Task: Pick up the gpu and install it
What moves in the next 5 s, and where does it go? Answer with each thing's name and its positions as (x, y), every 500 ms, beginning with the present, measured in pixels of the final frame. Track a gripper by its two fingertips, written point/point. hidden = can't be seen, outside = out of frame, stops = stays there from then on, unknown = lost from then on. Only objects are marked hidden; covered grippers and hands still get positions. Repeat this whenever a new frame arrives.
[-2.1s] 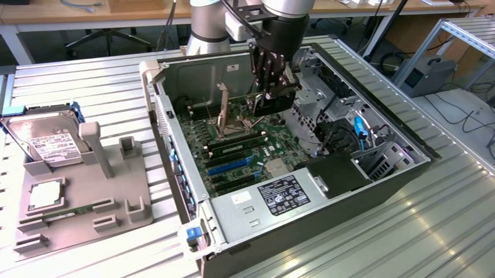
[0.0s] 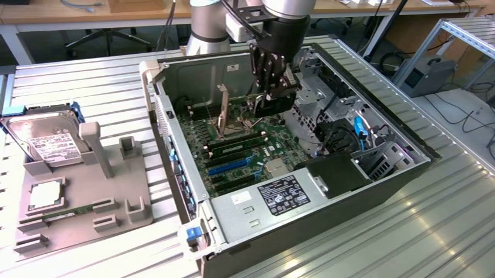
graphics card with metal bracket: (258, 107) (255, 110) (253, 114) (252, 116) (252, 117) (251, 118) (251, 119) (251, 120) stops
gripper: (261, 99)/(265, 105) (260, 104)/(264, 109) (257, 109)/(261, 115) (256, 111)/(259, 117) (255, 112)/(259, 118) (255, 112)/(259, 119) (255, 113)/(259, 120) (255, 114)/(259, 121) (255, 116)/(259, 122) stops

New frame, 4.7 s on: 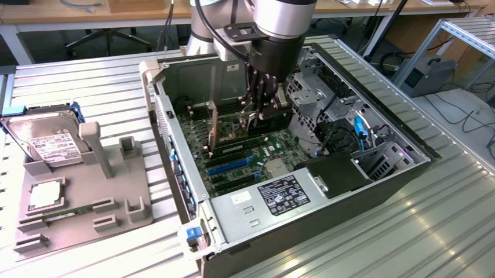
graphics card with metal bracket: (251, 124) (251, 124) (251, 125) (251, 127) (250, 128) (249, 129) (247, 130) (246, 131) stops
gripper: (255, 117)/(259, 124) (255, 119)/(259, 125) (255, 120)/(259, 126) (255, 121)/(258, 128) (254, 122)/(257, 129) (253, 124)/(256, 130) (251, 126)/(254, 132) (249, 127)/(253, 133) (248, 128)/(252, 134) stops

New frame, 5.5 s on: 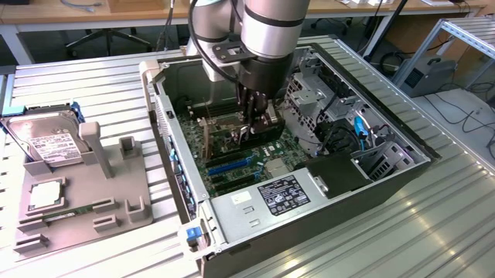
graphics card with metal bracket: (244, 134) (242, 135) (241, 136) (240, 138) (239, 139) (237, 141) (236, 142) (234, 143) (233, 144) stops
gripper: (247, 130)/(251, 137) (245, 131)/(249, 138) (244, 132)/(248, 139) (243, 134)/(247, 141) (242, 135)/(246, 142) (241, 137)/(244, 143) (239, 138)/(242, 145) (237, 139)/(241, 146) (236, 141)/(239, 148) (234, 143)/(237, 150) (232, 144)/(235, 151)

